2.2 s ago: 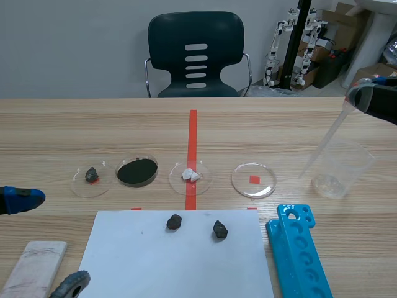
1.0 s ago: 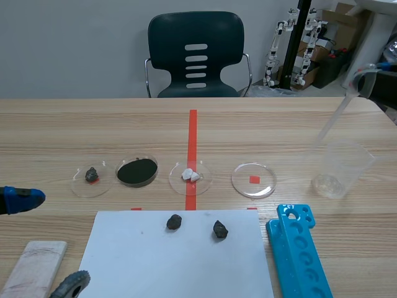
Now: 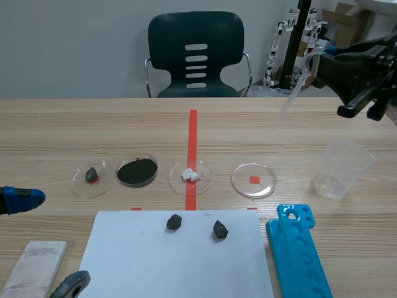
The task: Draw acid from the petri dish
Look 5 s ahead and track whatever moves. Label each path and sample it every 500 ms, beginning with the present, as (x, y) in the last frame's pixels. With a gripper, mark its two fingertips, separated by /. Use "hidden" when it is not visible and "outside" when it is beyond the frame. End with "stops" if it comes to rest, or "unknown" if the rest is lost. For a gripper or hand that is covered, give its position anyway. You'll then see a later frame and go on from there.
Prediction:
clear plastic dropper: (302, 82) (288, 117) (272, 116) (266, 124) (265, 130) (264, 144) (264, 148) stops
robot's right gripper: (311, 61)/(312, 60) (297, 96)/(298, 96) (278, 98)/(279, 97) (276, 102)/(277, 101) (271, 106)/(272, 105) (270, 125)/(271, 125) stops

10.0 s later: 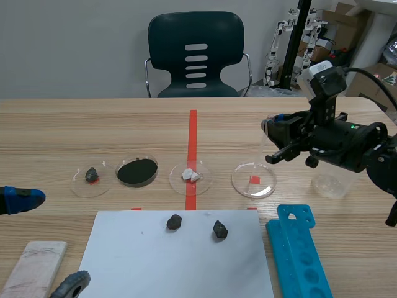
clear plastic dropper: (261, 147) (264, 128) (267, 109) (257, 108) (270, 108) (277, 115) stops
robot's right gripper: (266, 125)/(270, 123) (265, 127)/(268, 125) (275, 90)/(279, 88) (257, 84)/(261, 80) (279, 72)/(284, 69) (287, 86)/(291, 82) stops

